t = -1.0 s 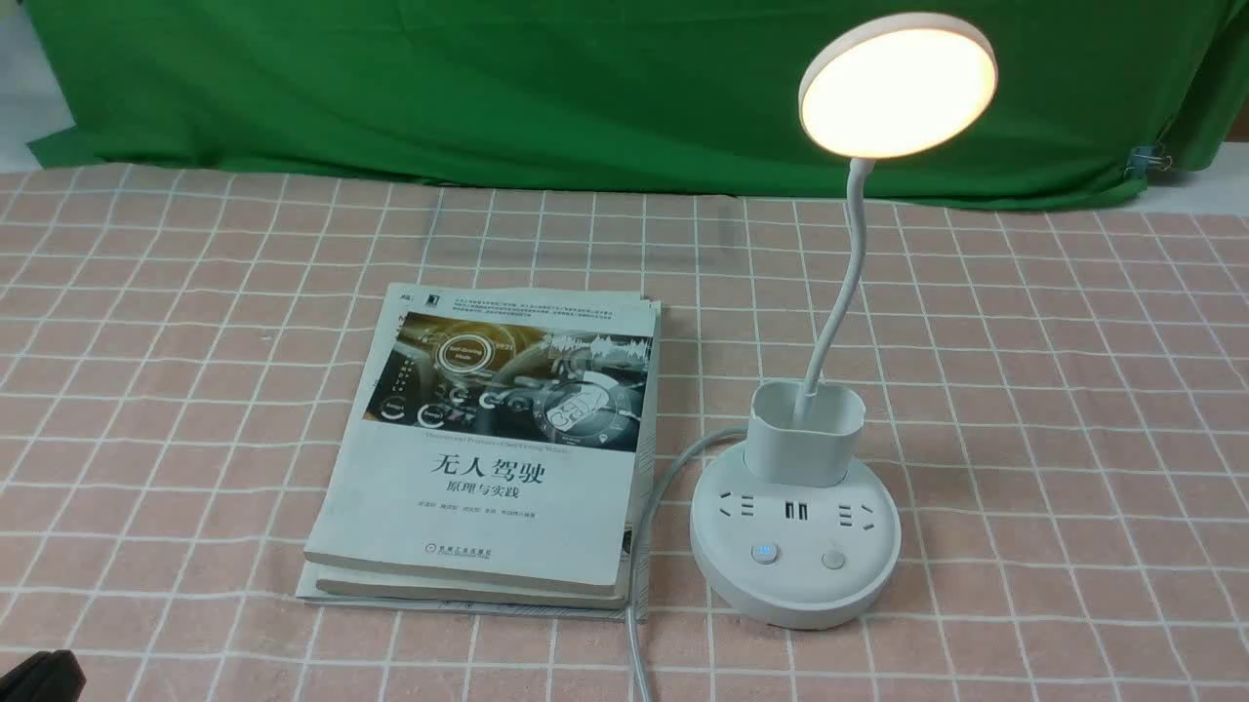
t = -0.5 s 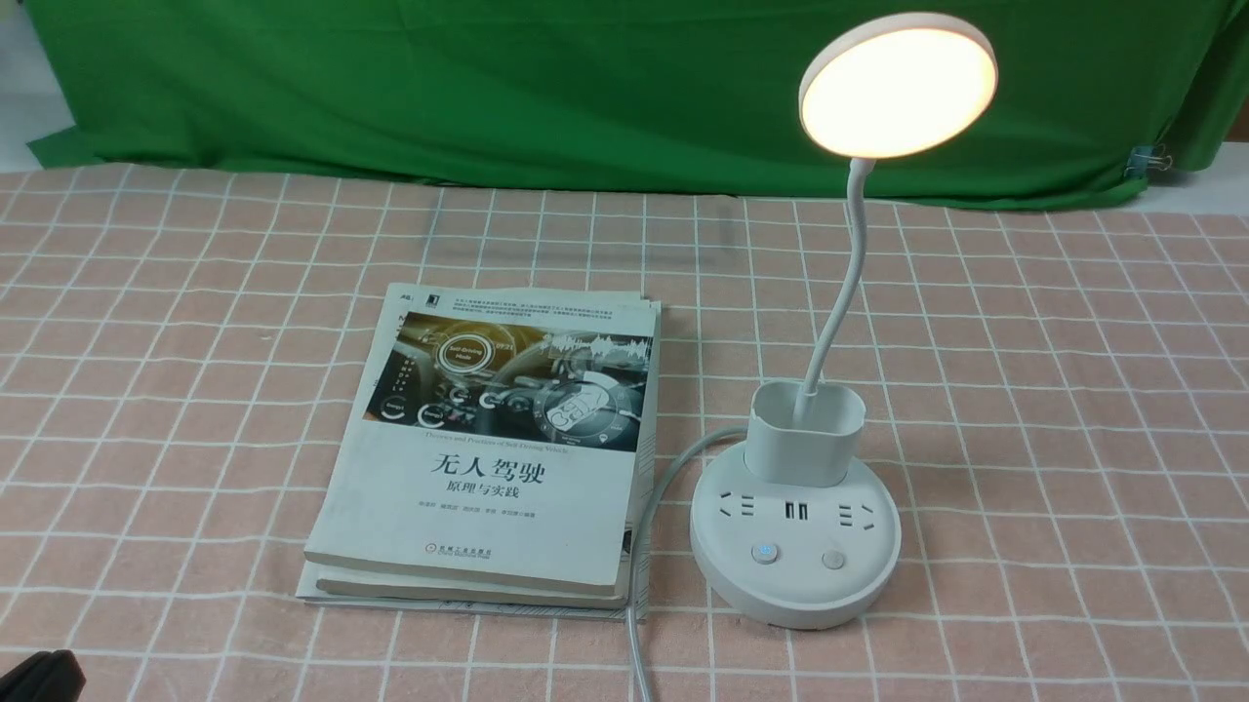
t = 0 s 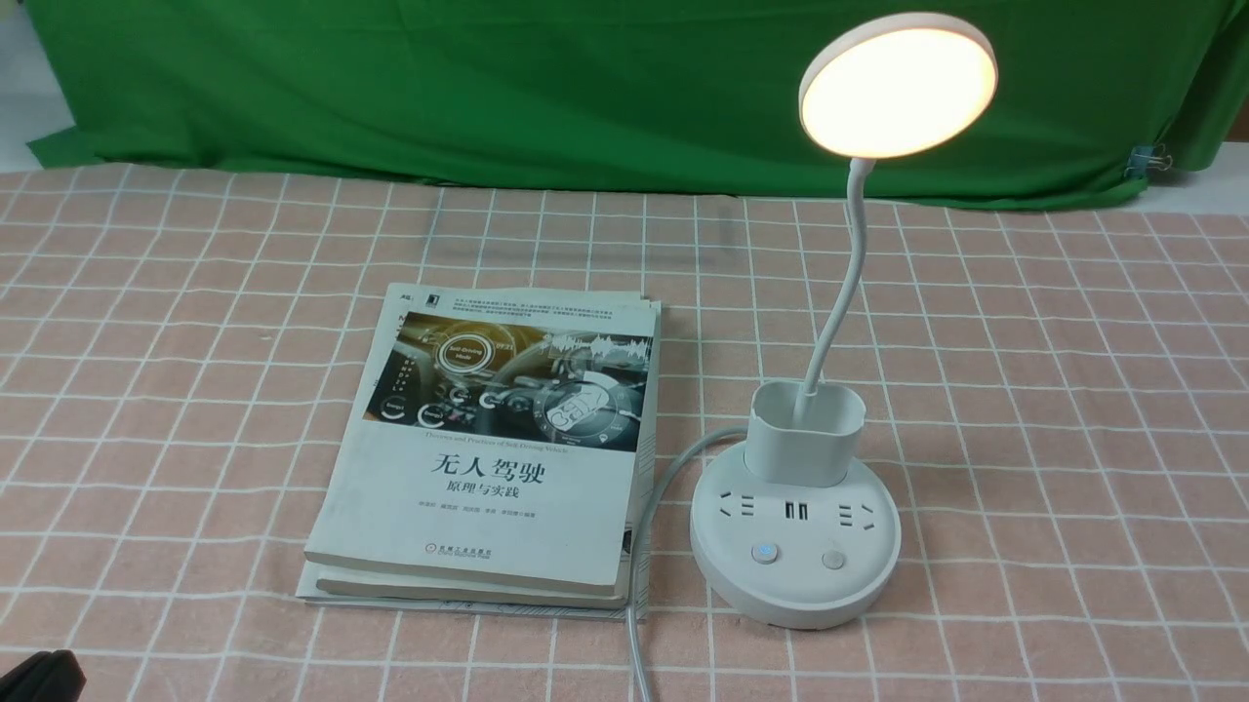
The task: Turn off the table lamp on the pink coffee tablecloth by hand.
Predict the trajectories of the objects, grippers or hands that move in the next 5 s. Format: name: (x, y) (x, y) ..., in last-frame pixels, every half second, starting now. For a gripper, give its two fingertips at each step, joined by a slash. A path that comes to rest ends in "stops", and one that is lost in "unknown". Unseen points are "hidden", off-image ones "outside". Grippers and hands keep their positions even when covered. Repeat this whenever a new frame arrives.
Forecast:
robot's right gripper: outside outside outside (1231, 648)/(1241, 649) (907, 575)/(914, 574) (819, 531)/(826, 530) (819, 526)/(826, 526) (821, 523)/(827, 523) (822, 540)/(828, 539) (817, 544)/(823, 544) (818, 506)/(824, 506)

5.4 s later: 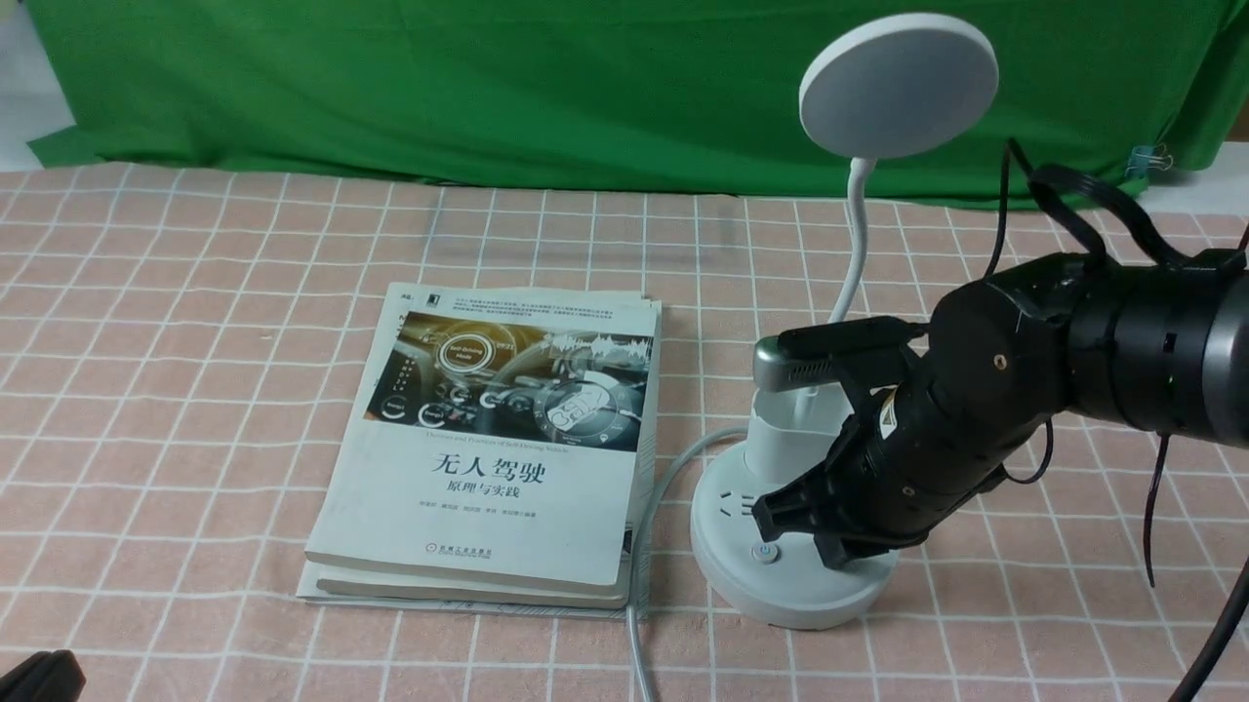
robot's right gripper: (816, 541)/(822, 541) (820, 490)/(827, 490) (813, 537)/(820, 536) (901, 534)/(908, 533) (990, 502)/(1006, 499) outside outside outside outside stops

